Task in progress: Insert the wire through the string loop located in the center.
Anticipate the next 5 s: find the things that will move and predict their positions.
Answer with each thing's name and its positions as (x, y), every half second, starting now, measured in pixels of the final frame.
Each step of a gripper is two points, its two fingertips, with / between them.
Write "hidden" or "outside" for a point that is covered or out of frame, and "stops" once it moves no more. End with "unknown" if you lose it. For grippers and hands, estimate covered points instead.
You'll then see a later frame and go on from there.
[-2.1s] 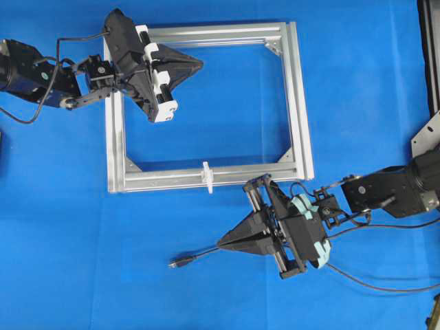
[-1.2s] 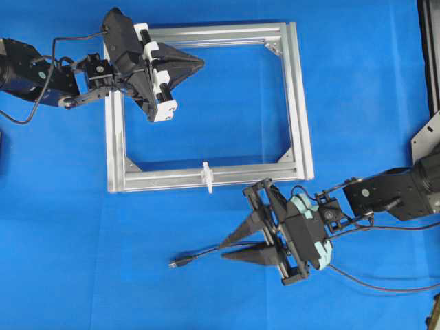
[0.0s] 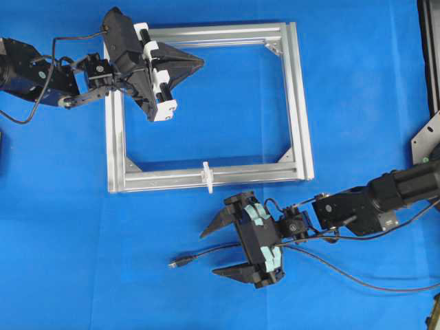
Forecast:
black wire with USB plug: (307, 254) (307, 254) (307, 254) (307, 252) (308, 248) (309, 247) (310, 246) (312, 245) (314, 244) (322, 234) (333, 219)
robot's right gripper: (213, 278)/(201, 236) (211, 272)/(202, 242) (207, 257)/(206, 256) (206, 257)/(206, 256) (212, 254)/(212, 253) (213, 254)/(213, 252) (213, 254)/(213, 252) (213, 254)/(213, 252) (214, 253)/(214, 252) (245, 242)/(245, 241) (273, 230)/(273, 229)

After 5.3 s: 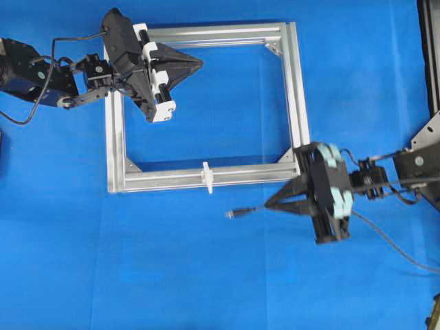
black wire with USB plug: (340, 209) (338, 185) (338, 185) (338, 185) (338, 185) (338, 185) (337, 185) (323, 192) (314, 197) stops
robot's left gripper: (200, 66)/(201, 69) (199, 68)/(200, 70) (199, 68)/(200, 71) (199, 68)/(200, 71) (199, 68)/(200, 70) (199, 68)/(200, 70) (199, 68)/(200, 71) (199, 67)/(200, 70) (200, 70)/(201, 73) (199, 74)/(200, 77) (193, 140)/(194, 143)
robot's right gripper: (268, 209)/(268, 208) (260, 171)/(260, 170) (260, 171)/(260, 170) (259, 170)/(259, 169) (259, 170)/(259, 169) (259, 171)/(259, 169) (259, 171)/(259, 169) (238, 173)/(238, 172) (214, 174)/(214, 173) stops

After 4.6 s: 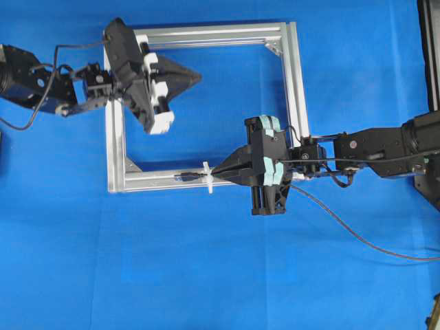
robot's left gripper: (198, 81)/(199, 84) (191, 149)/(192, 152) (187, 171)/(187, 178) (187, 153)/(186, 198) (188, 155)/(188, 200) (187, 158)/(187, 202) (187, 158)/(187, 202) (187, 158)/(187, 202) (187, 159)/(187, 200) (187, 171)/(187, 177) (187, 171)/(187, 177)

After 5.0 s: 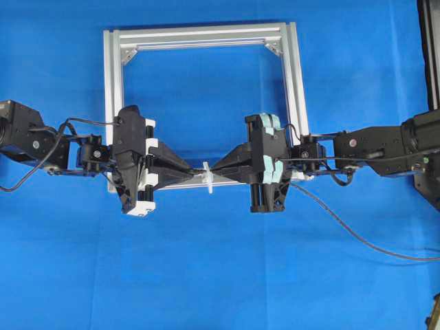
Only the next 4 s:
black wire with USB plug: (313, 197) (313, 196) (305, 199) (276, 212) (261, 219) (260, 218) (263, 221) stops
robot's left gripper: (187, 171)/(187, 177) (187, 170)/(187, 177) (180, 169)/(180, 176) (128, 174)/(128, 180) (96, 172)/(95, 178) (92, 162)/(89, 185) (93, 151)/(88, 193) (97, 146)/(91, 191) unknown
robot's right gripper: (214, 173)/(214, 171) (214, 198)/(214, 151) (214, 198)/(214, 151) (214, 198)/(214, 151) (215, 199)/(216, 151) (215, 200)/(215, 152) (216, 200)/(216, 152) (222, 196)/(221, 145) unknown

